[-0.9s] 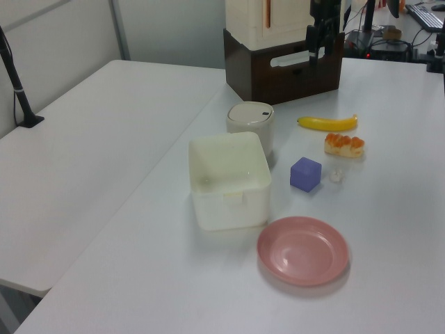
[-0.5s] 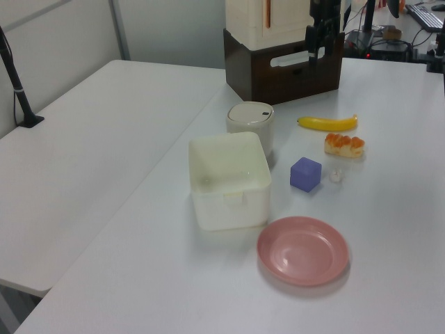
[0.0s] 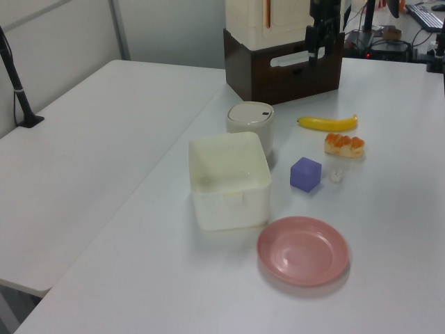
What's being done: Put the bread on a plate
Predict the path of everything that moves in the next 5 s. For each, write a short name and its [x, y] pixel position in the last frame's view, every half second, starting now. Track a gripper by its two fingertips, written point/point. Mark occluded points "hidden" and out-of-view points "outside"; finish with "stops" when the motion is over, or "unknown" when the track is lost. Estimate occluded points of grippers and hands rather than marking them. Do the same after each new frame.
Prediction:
bread with orange-brown crust: [344, 145] [344, 145] [344, 145] [344, 145] [344, 145] [344, 145] [343, 145] [332, 138] [313, 134] [311, 193] [307, 233]
gripper: [329, 55]/[314, 65] [329, 55]/[314, 65] [329, 55]/[314, 66] [328, 60]/[314, 71] [334, 84]/[321, 97] [337, 122]/[327, 138] [339, 143]/[335, 161] [326, 132]/[325, 137] [303, 131]/[302, 133] [308, 184]/[306, 187] [312, 206]/[297, 231]

